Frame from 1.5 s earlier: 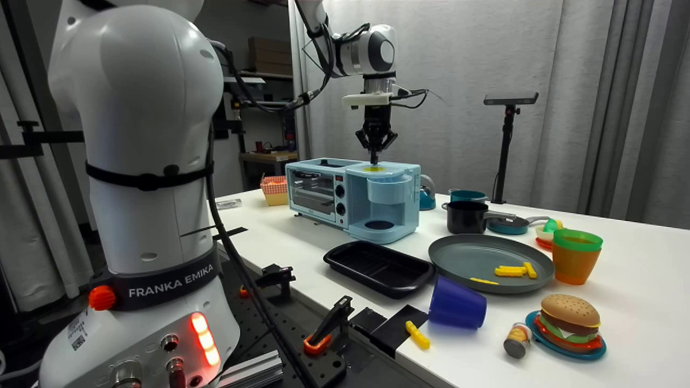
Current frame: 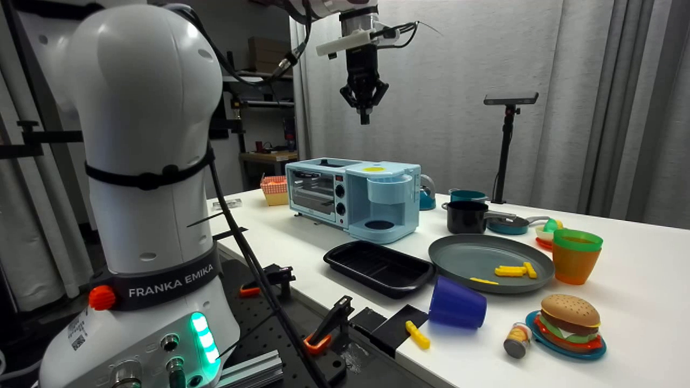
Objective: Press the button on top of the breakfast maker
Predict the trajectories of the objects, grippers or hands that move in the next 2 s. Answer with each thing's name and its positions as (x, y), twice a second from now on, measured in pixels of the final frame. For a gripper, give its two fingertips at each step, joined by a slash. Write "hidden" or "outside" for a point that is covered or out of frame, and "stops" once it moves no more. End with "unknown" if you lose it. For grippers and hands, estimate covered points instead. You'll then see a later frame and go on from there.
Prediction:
gripper: (367, 125)/(366, 125) (375, 144)/(375, 144) (384, 156)/(383, 156) (389, 161)/(380, 162) (392, 162)/(366, 162)

